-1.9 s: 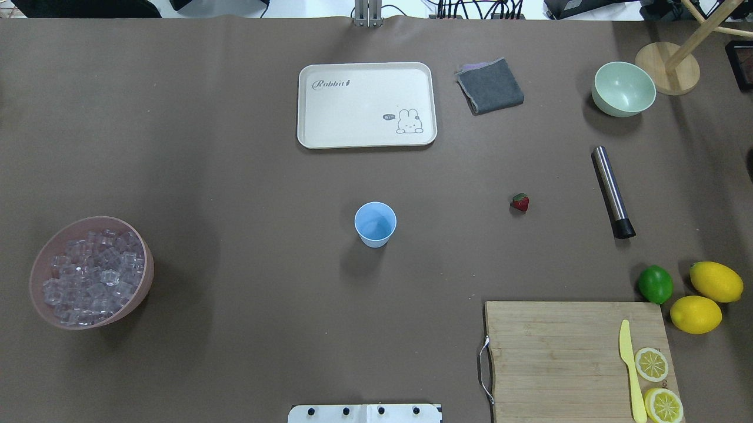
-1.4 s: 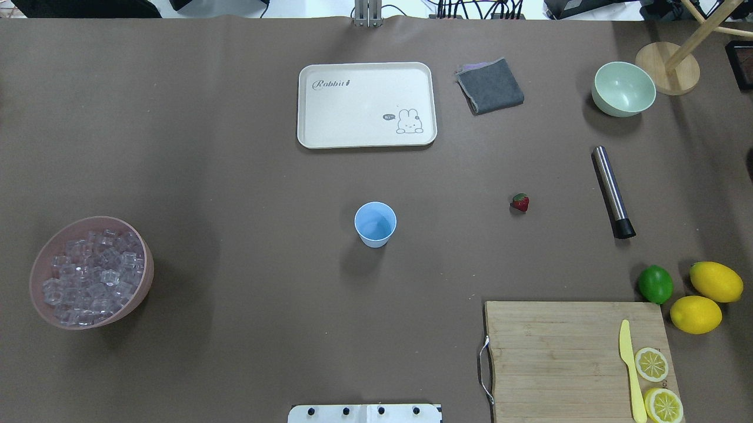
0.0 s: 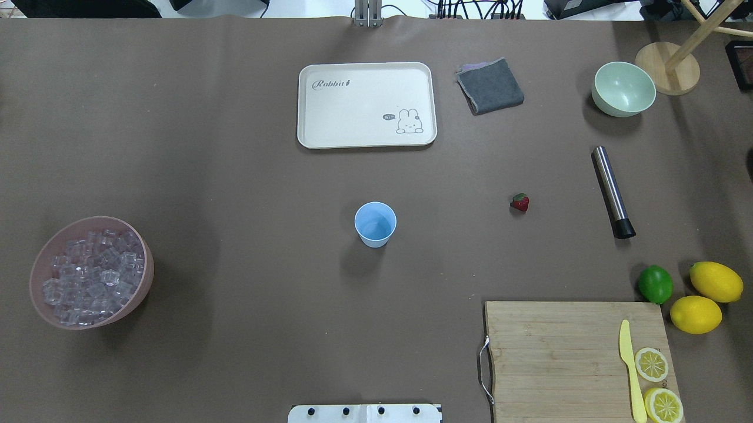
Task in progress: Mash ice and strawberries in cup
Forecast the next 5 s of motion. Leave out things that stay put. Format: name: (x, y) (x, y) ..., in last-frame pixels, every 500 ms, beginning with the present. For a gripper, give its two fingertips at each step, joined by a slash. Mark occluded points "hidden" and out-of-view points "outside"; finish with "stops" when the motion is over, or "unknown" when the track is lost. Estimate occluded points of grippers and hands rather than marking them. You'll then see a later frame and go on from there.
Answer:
robot's left gripper: outside outside outside outside outside outside (5, 133)/(49, 142) (21, 155)/(65, 164) (33, 209)/(78, 217) (31, 221)/(78, 230) (32, 222)/(78, 231)

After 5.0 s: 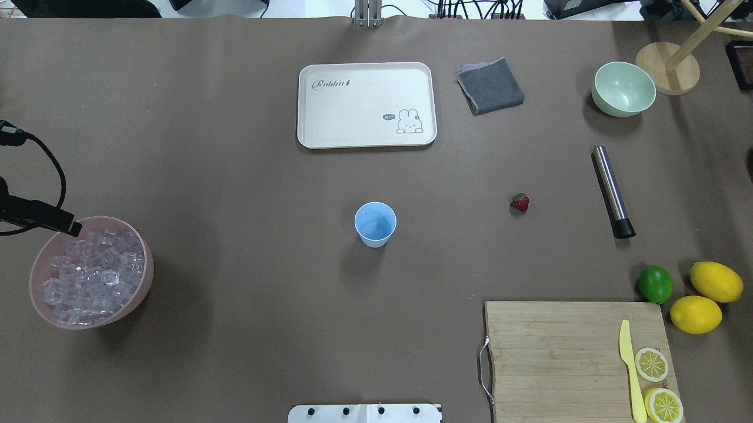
clear ice cube: (111, 278) (111, 278) (111, 278) (111, 278) (111, 278) (111, 278) (110, 280) (112, 280) (154, 243) (196, 206) (238, 171)
robot's left gripper: (32, 222)/(78, 231) (44, 228)/(87, 239) (63, 242)/(103, 256) (78, 252)/(114, 266) (87, 258)/(122, 273) (94, 268)/(124, 281) (100, 273)/(122, 282) (105, 276)/(115, 280) (102, 267)/(111, 271) (130, 219)/(139, 223) (236, 167)/(246, 169)

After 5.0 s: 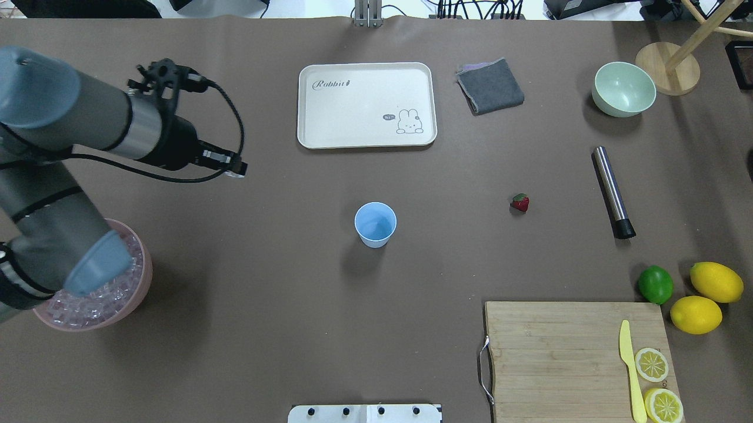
clear ice cube: (237, 170) (311, 178) (351, 185) (369, 193) (382, 199) (377, 215) (369, 231) stops
robot's left gripper: (234, 167)/(244, 170) (316, 172)/(326, 174) (353, 185)/(364, 187) (359, 193)/(369, 196) (368, 193)/(378, 196) (371, 203)/(383, 206) (344, 188)/(387, 200) (232, 130)/(276, 145) (102, 124)/(154, 141) (16, 168)/(71, 181) (30, 205)/(80, 217)

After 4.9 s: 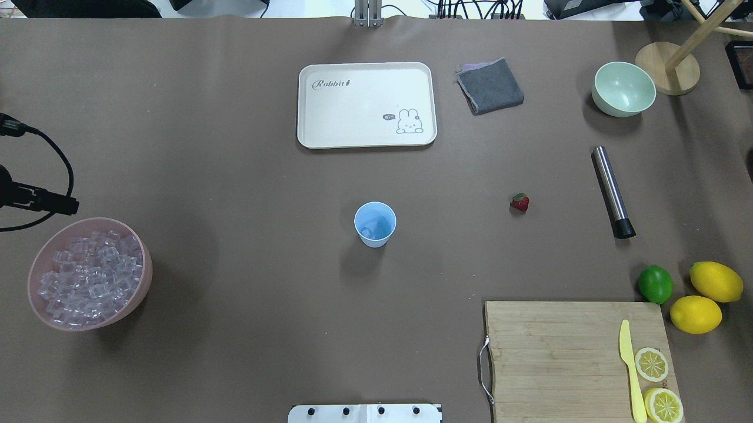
robot's left gripper: (22, 195)/(74, 206) (29, 230)/(80, 244) (40, 260)/(89, 273) (50, 276)/(88, 289) (58, 292)/(91, 305) (56, 297)/(88, 309) (44, 301)/(77, 313) (43, 307)/(75, 319) (50, 314)/(76, 324) (55, 318)/(76, 327) (59, 320)/(75, 326)

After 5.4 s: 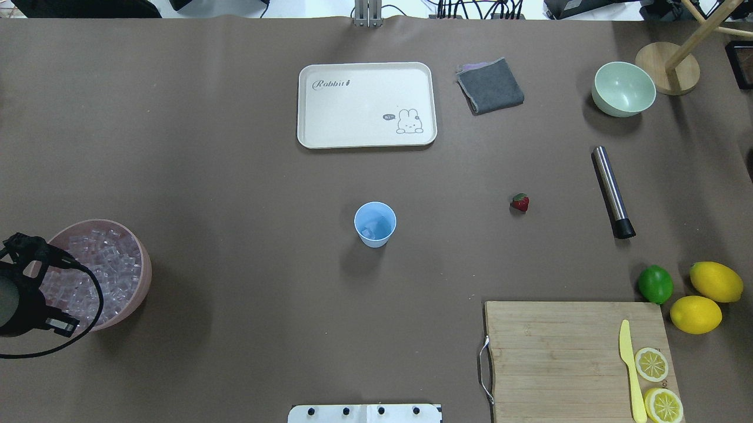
clear ice cube: (71, 323) (68, 293) (151, 254) (245, 213) (336, 198) (384, 208) (392, 208) (388, 218) (381, 229) stops
robot's left gripper: (60, 316)/(71, 321) (56, 291)/(68, 295) (122, 237)/(133, 241) (246, 195)/(257, 196) (323, 198)/(334, 200) (364, 207)/(375, 208) (373, 204)/(384, 206) (347, 202)/(385, 207) (235, 167)/(285, 178) (113, 181)/(168, 190) (60, 217)/(118, 212)

